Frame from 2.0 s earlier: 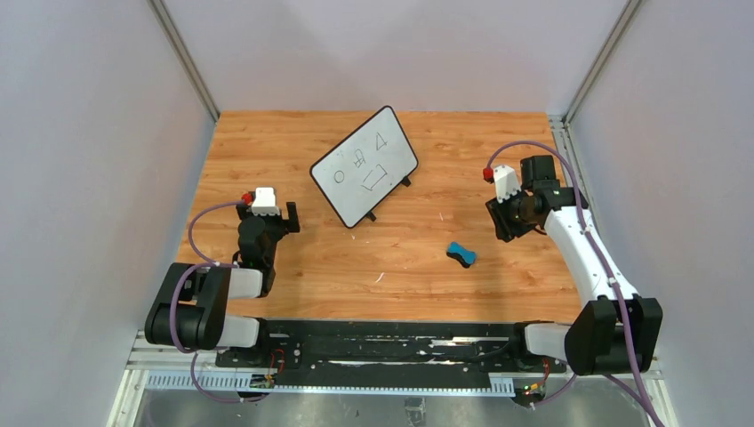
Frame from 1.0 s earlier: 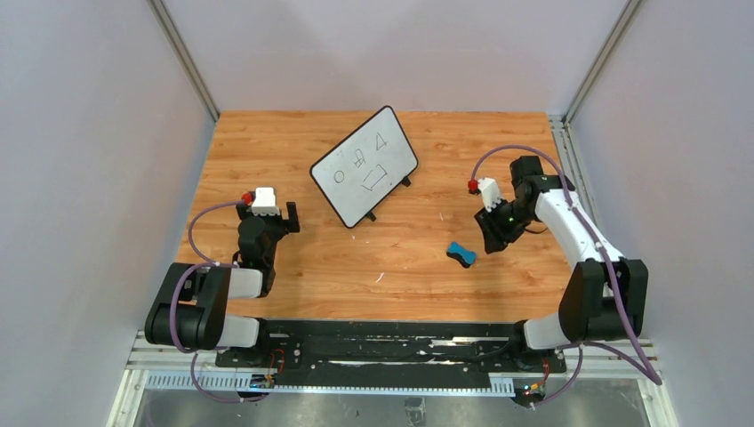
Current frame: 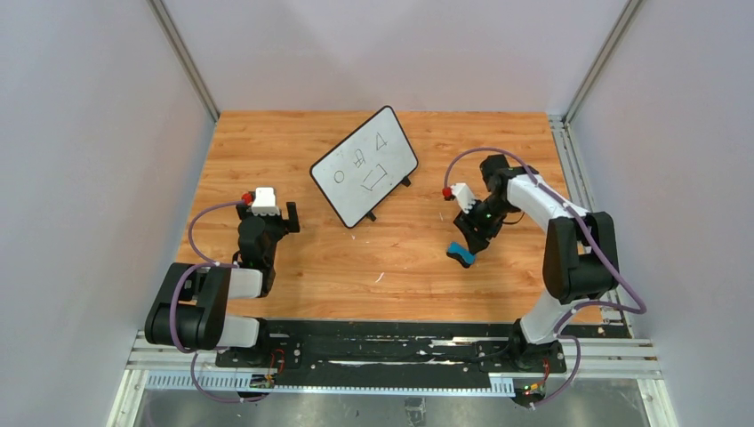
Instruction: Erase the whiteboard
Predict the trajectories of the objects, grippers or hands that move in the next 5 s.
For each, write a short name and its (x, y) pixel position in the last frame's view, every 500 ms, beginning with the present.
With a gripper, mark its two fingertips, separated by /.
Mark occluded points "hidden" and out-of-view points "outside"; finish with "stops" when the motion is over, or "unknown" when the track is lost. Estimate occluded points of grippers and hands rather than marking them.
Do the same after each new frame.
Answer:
blue eraser: (461, 255) (461, 255) (461, 255) (461, 255) (460, 250) (458, 244) (453, 221) (446, 191) (444, 185) stops
left gripper: (240, 205)/(291, 203) (240, 205)/(291, 203) (240, 205)/(291, 203) (240, 205)/(291, 203) (244, 203)/(294, 203) (279, 187)/(300, 194) (301, 184)/(316, 192) (315, 185)/(327, 194) (316, 181)/(327, 188) stops
right gripper: (472, 252)/(485, 247) (461, 256)/(473, 249) (458, 257)/(470, 249) (459, 256)/(468, 249) (457, 251)/(465, 244) (456, 246)/(465, 240) (450, 223)/(460, 217) (444, 194)/(453, 188) (442, 187)/(452, 182) stops

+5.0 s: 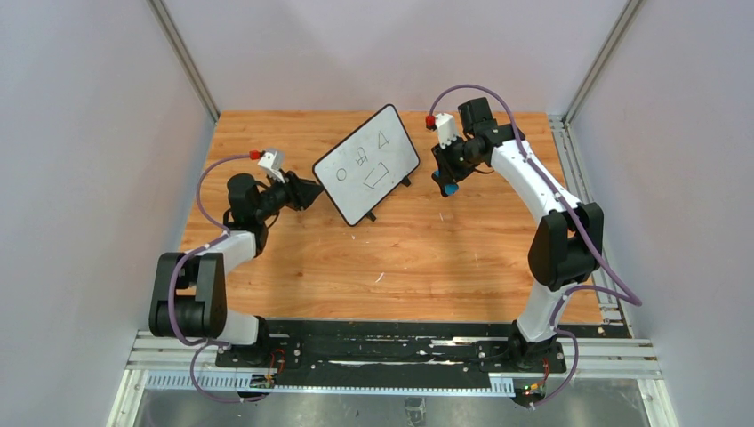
blue eraser: (444, 184) (444, 183) (444, 183) (444, 182) (443, 178) (429, 161) (412, 145) (400, 136) (386, 136) stops
right gripper: (442, 186)/(451, 182) (442, 185)/(451, 181) (442, 185)/(451, 180) (441, 184)/(451, 179) (439, 180)/(448, 175) (427, 163)/(436, 159) (410, 147)/(419, 142) (398, 139)/(407, 134) (384, 138)/(393, 134) stops

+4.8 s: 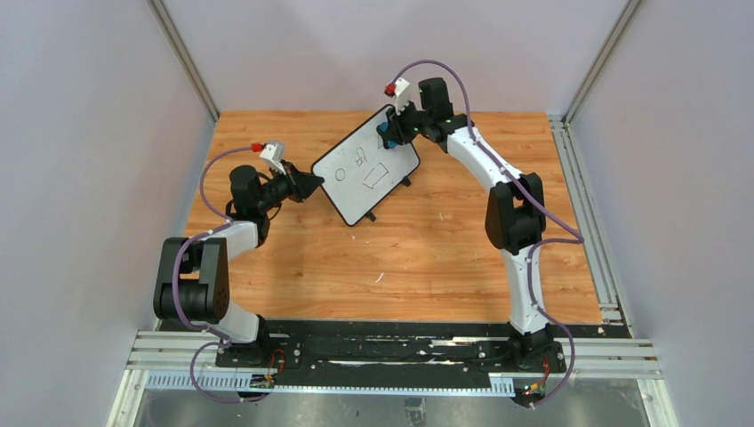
blue eraser: (386, 136) (386, 139) (380, 143) (382, 138) (387, 137) (386, 147) (392, 143) (395, 149) (390, 151) (387, 143) (378, 148)
right gripper: (385, 138)/(392, 132) (385, 141)/(392, 135) (379, 145)/(387, 139) (381, 141)/(389, 135) (386, 140)/(394, 134) (385, 149)/(394, 143) (391, 145)/(399, 139) (393, 151)/(401, 145) (390, 153)/(398, 147) (387, 146)/(394, 140) (377, 151)/(385, 145)

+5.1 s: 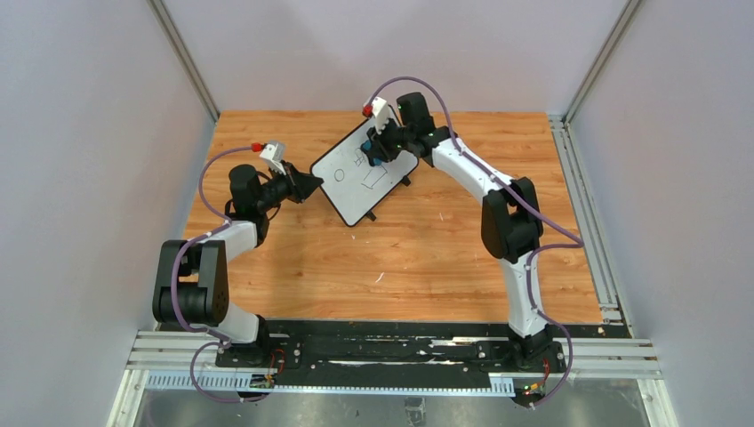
blue eraser: (371, 153) (360, 169) (382, 151) (366, 161) (366, 151) (367, 158) (364, 170) (378, 163) (366, 172) (373, 162) (367, 166)
right gripper: (370, 156)/(378, 150) (359, 171)/(367, 165) (381, 154)/(389, 148) (365, 164)/(373, 158) (365, 153)/(374, 148) (365, 161)/(374, 155) (363, 172)/(371, 166) (376, 165)/(385, 159) (365, 174)/(373, 169) (372, 165)/(380, 159) (366, 168)/(374, 162)

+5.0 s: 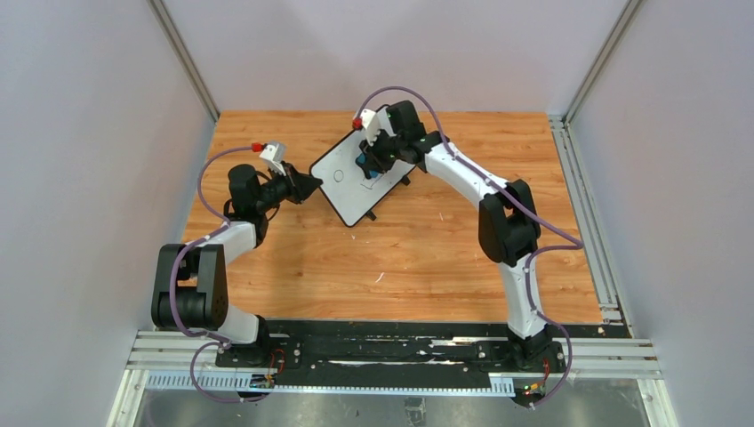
blue eraser: (366, 166) (342, 184) (353, 162) (353, 167) (343, 186) (356, 177) (354, 179) (345, 186) (353, 186) (365, 177) (378, 170)
right gripper: (365, 169)/(373, 163) (341, 186)/(349, 180) (352, 164)/(360, 158) (352, 170)/(360, 164) (342, 188)/(350, 182) (355, 180)/(363, 174) (353, 182)/(362, 176) (344, 189)/(352, 183) (352, 189)/(360, 183) (364, 180)/(373, 174) (377, 172)/(385, 166)

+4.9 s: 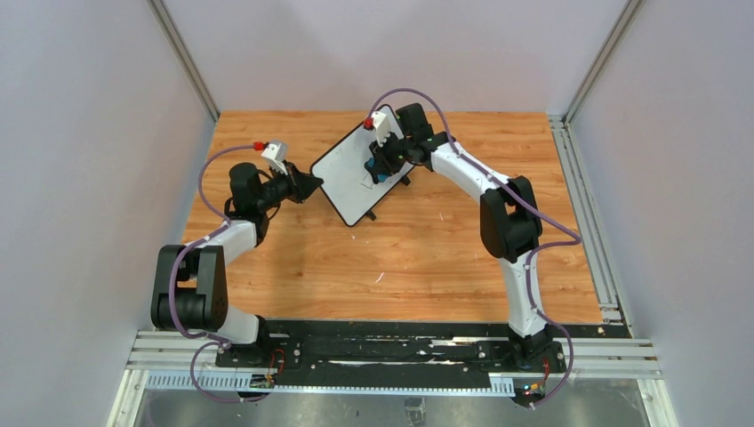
blue eraser: (376, 171) (389, 164) (388, 170) (378, 181) (372, 190) (381, 178) (386, 171) (390, 180) (390, 180) (388, 167) (389, 173)
right gripper: (375, 173)/(383, 168) (388, 166)/(396, 160) (386, 172)/(395, 166) (376, 183)/(385, 177) (371, 192)/(379, 186) (380, 180)/(388, 174) (385, 173)/(394, 168) (389, 182)/(397, 176) (389, 183)/(397, 177) (387, 170)/(395, 164) (388, 175)/(396, 170)

